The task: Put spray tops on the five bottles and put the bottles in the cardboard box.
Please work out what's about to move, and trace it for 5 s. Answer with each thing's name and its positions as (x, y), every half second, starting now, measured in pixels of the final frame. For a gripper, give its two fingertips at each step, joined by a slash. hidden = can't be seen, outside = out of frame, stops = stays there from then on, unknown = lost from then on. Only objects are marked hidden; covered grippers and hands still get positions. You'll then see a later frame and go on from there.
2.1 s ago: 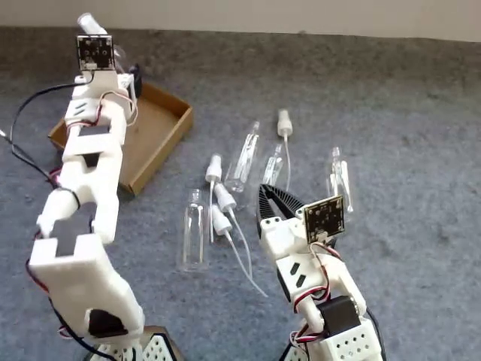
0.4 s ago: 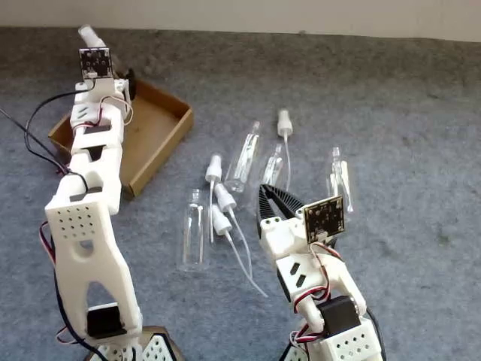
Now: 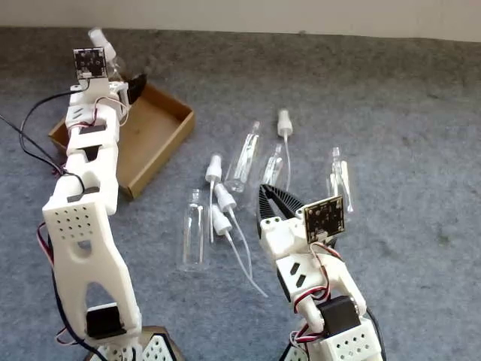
left gripper: (95, 73)/(145, 74) (94, 75)/(149, 80) (87, 79)/(148, 89) (89, 106)/(151, 117) (116, 168)/(178, 179) (143, 230)/(205, 241) (149, 232)/(206, 240) (161, 225)/(193, 230) (172, 222)/(201, 227) (180, 220)/(210, 225) (184, 220)/(215, 227)
right gripper: (261, 186)/(265, 185) (261, 186)/(265, 185) (261, 187)/(265, 186) (266, 187)/(269, 186) (277, 183)/(281, 182) (289, 180)/(293, 178) stops

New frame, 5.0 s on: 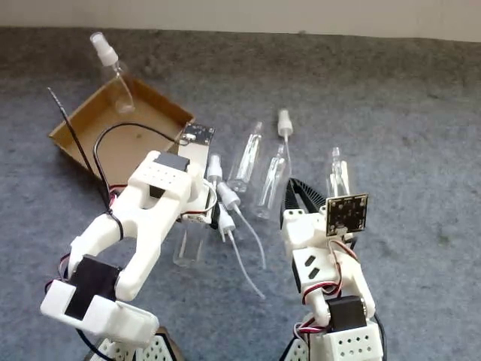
clear plastic bottle: (195, 229) (195, 227) (182, 227) (165, 228) (165, 227) (164, 224) (168, 208) (173, 198) (181, 198) (188, 198) (189, 196)
left gripper: (184, 220)/(215, 227) (185, 218)/(214, 229) (173, 218)/(201, 231) (156, 218)/(185, 234) (155, 219)/(184, 236) (155, 218)/(183, 234) (155, 207)/(186, 222) (158, 199)/(194, 212) (166, 194)/(209, 206) (170, 189)/(221, 201) (171, 185)/(221, 197)
right gripper: (289, 180)/(293, 178) (289, 180)/(293, 178) (289, 180)/(293, 178) (289, 180)/(293, 178) (289, 180)/(293, 178) (289, 180)/(293, 178) (289, 180)/(293, 178) (291, 180)/(295, 179) (296, 182)/(300, 180) (299, 177)/(305, 176) (291, 147)/(308, 145)

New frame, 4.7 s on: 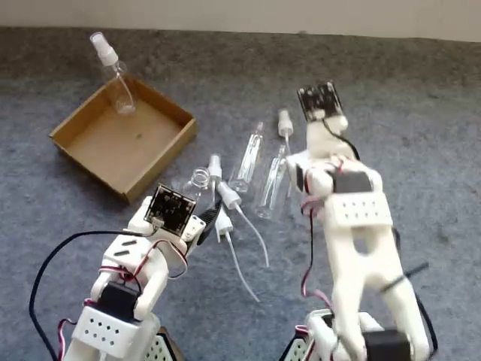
clear plastic bottle: (188, 197) (190, 195) (190, 195) (197, 197) (203, 199) (216, 210) (234, 229) (251, 247) (260, 257) stops
white spray top with tube: (286, 137) (286, 137) (287, 137) hidden hidden hidden hidden (381, 141) (349, 150) (325, 158) (323, 160)
left gripper: (168, 187)/(221, 201) (172, 184)/(222, 195) (172, 184)/(222, 195) (178, 186)/(227, 197) (183, 187)/(233, 200) (198, 197)/(246, 215) (219, 212)/(264, 237) (240, 228)/(281, 260) (251, 237)/(291, 273) stops
right gripper: (299, 167)/(307, 165) (286, 134)/(310, 131) (279, 128)/(299, 125) (280, 125)/(298, 122) (282, 122)/(297, 119) (299, 122)/(317, 120) (326, 125)/(351, 123) (353, 128)/(385, 126) (333, 137)/(368, 135) (311, 143)/(345, 142) (308, 143)/(340, 144)

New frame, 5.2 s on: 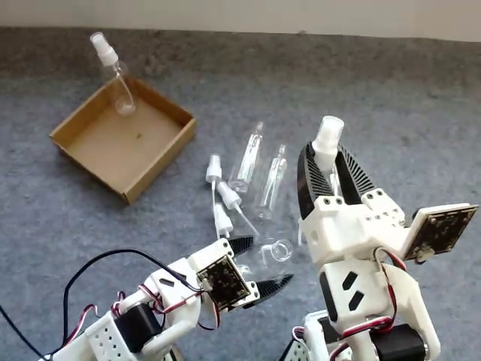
clear plastic bottle: (262, 259) (262, 259) (258, 254) (255, 250) (255, 252) (249, 239) (240, 224) (233, 215) (242, 228) (243, 232) (246, 235)
white spray top with tube: (322, 161) (303, 169) (299, 174) (296, 189) (284, 199) (275, 211) (284, 219) (280, 220) (277, 220) (269, 219) (268, 220)
left gripper: (253, 239)/(293, 275) (253, 239)/(293, 275) (249, 234)/(289, 269) (244, 229)/(286, 262) (245, 231)/(286, 264) (239, 219)/(278, 252) (225, 211)/(269, 235) (215, 205)/(262, 224) (228, 211)/(268, 243) (232, 214)/(271, 247) (235, 218)/(274, 252)
right gripper: (307, 144)/(338, 145) (289, 156)/(319, 155) (285, 165)/(316, 163) (284, 182)/(313, 180) (272, 193)/(299, 189) (261, 206)/(288, 201) (269, 211)/(290, 204) (264, 211)/(283, 201) (262, 211)/(282, 200) (257, 207)/(276, 194) (254, 199)/(276, 190)

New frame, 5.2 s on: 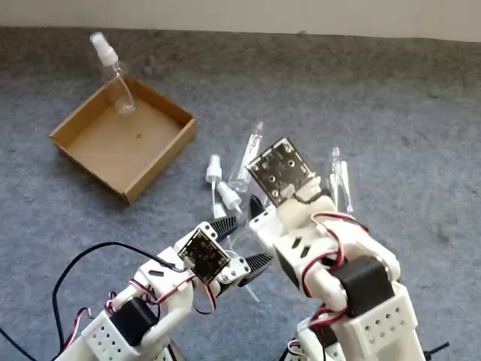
clear plastic bottle: (247, 237) (247, 236) (240, 230) (234, 224) stops
white spray top with tube: (268, 220) (269, 217) (263, 208) (256, 200) (256, 201) (255, 200) (255, 199) (256, 199) (254, 197) (249, 196) (249, 197)
left gripper: (237, 219)/(275, 253) (236, 218)/(280, 248) (229, 212)/(275, 237) (222, 206)/(268, 229) (222, 206)/(268, 229) (220, 206)/(267, 229) (219, 205)/(267, 228) (219, 205)/(267, 228) (219, 205)/(265, 228) stops
right gripper: (253, 196)/(277, 188) (263, 167)/(291, 159) (277, 149)/(304, 142) (285, 150)/(297, 147) (272, 166)/(277, 164) (279, 156)/(284, 154) (288, 157)/(293, 154) (293, 182)/(298, 179) (282, 196)/(287, 193) (260, 204)/(265, 201) (259, 216)/(263, 213)

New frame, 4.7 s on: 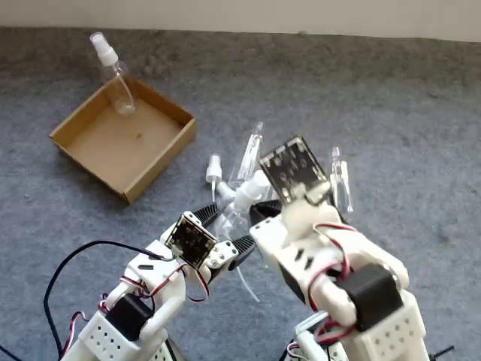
clear plastic bottle: (231, 221) (233, 222) (231, 220) (208, 203) (187, 189) (177, 178) (180, 172) (180, 163) (177, 162) (194, 169) (204, 159)
white spray top with tube: (247, 195) (250, 198) (249, 196) (220, 174) (195, 158) (162, 144) (147, 137) (139, 138) (135, 137) (168, 145) (190, 124)
left gripper: (217, 205)/(262, 229) (219, 205)/(262, 229) (216, 204)/(262, 229) (190, 188)/(240, 201) (169, 174)/(223, 177) (153, 167)/(207, 158) (150, 163)/(204, 148) (147, 156)/(203, 140) (143, 156)/(199, 139) (163, 156)/(223, 152) (181, 141)/(240, 141)
right gripper: (252, 207)/(256, 204) (264, 222)/(268, 220) (265, 207)/(270, 205) (261, 206)/(265, 204) (259, 206)/(264, 204) (258, 213)/(263, 211) (254, 210)/(258, 208) (232, 205)/(236, 202) (228, 205)/(233, 202) stops

